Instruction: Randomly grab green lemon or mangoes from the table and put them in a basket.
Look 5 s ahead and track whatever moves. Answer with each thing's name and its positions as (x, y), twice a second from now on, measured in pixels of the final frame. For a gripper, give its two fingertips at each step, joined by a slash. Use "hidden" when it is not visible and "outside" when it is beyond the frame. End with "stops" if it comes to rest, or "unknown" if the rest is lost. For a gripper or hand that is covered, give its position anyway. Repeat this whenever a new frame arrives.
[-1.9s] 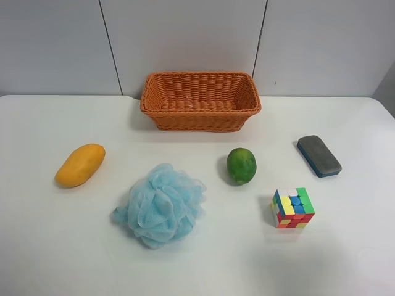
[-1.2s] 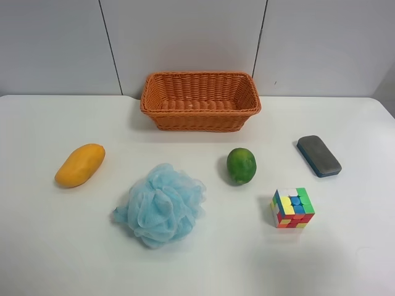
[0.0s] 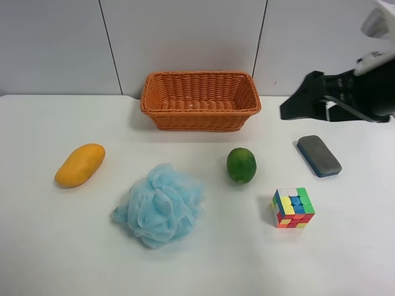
green lemon: (241, 165) (241, 165) (241, 165) (241, 165) (241, 166) (241, 166) (239, 167) (235, 151) (228, 89) (244, 67) (231, 88)
black robot gripper: (282, 113)/(329, 115) (263, 135)/(309, 131) (243, 156)/(288, 147) (224, 177)/(268, 163) (220, 180)/(262, 167) (217, 182)/(256, 172) (220, 184)/(253, 175) (221, 164)/(248, 158) (213, 97)/(239, 94) (230, 74)/(246, 66) (218, 95)/(234, 88)

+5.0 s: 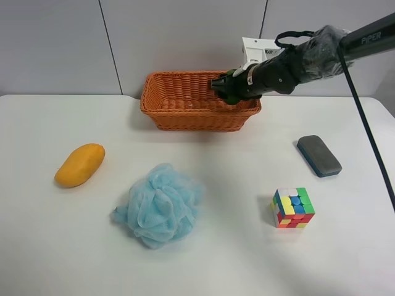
green lemon: (231, 88) (229, 101) (226, 103) (223, 105) (219, 106) stops

